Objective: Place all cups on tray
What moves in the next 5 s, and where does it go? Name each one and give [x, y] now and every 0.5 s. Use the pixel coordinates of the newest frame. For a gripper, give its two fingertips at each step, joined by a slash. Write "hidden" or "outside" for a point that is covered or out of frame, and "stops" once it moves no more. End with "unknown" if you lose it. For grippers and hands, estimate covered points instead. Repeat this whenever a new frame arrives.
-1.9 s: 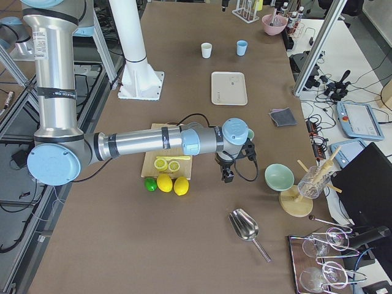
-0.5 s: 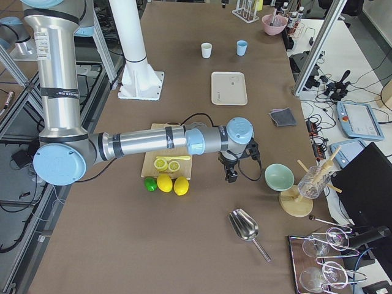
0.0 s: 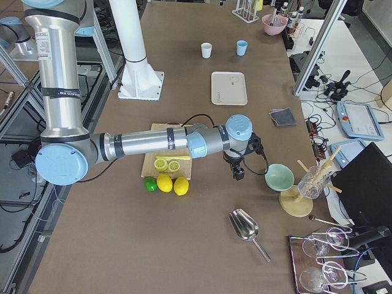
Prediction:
cream cup: [206, 50] [206, 50] [206, 50] [206, 50] [206, 50] [206, 50] [206, 51] [207, 52] [211, 55] [218, 63] [225, 71]
pink cup: hidden hidden hidden [209, 139] [208, 138] [216, 125] [221, 111] [223, 98] [222, 92] hidden hidden
robot's left gripper: outside/[221, 2] [223, 0]/[221, 4] [220, 10]/[218, 14] [219, 12]/[217, 16] [213, 20]/[211, 24] [207, 33]/[206, 37] [208, 40]/[207, 44] [208, 46]/[208, 47] [211, 49]/[211, 49] [221, 58]/[221, 58] [227, 64]/[227, 65]
robot's right gripper: [226, 158]/[235, 176] [223, 139]/[230, 155] [216, 133]/[220, 148] [211, 135]/[214, 148] [210, 140]/[211, 143] [217, 129]/[217, 130] [225, 112]/[225, 112] [225, 101]/[225, 101] [221, 97]/[221, 98] [222, 92]/[222, 95] [234, 96]/[235, 108]

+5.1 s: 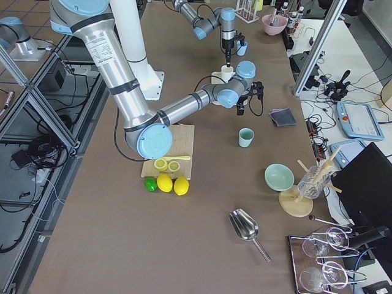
blue cup: [241, 48] [241, 48] [241, 48] [241, 48] [241, 48] [241, 48] hidden hidden hidden [238, 73] [238, 73]
green cup: [246, 137] [246, 138] [245, 137] [248, 128] [250, 117] [246, 96] [242, 92] [238, 94] hidden hidden [238, 94]
robot's left gripper: [228, 64]/[228, 65] [234, 55]/[235, 60] [240, 47]/[241, 53] [247, 34]/[246, 40] [245, 29]/[244, 36] [241, 35]/[240, 40] [241, 41]/[240, 42] [243, 49]/[243, 49] [240, 61]/[240, 61] [239, 65]/[239, 65] [243, 45]/[243, 49]
robot's right gripper: [236, 99]/[238, 113] [246, 123]/[249, 137] [248, 133]/[250, 147] [246, 140]/[247, 143] [253, 117]/[253, 118] [247, 95]/[247, 96] [241, 92]/[241, 93] [239, 92]/[239, 94] [242, 89]/[242, 98] [249, 102]/[250, 116] [253, 122]/[255, 138]

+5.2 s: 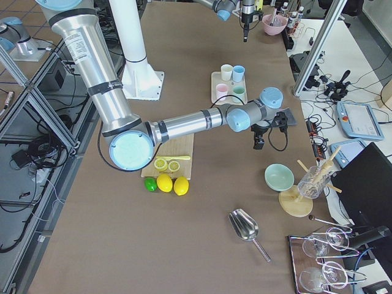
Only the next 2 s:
robot's left gripper: [245, 34]/[244, 40] [243, 14]/[240, 19] [237, 3]/[234, 8] outside/[224, 2] outside/[221, 2]
robot's right gripper: [253, 131]/[255, 148] [248, 151]/[252, 168] [244, 165]/[247, 184] [237, 179]/[240, 199] [235, 183]/[238, 203]

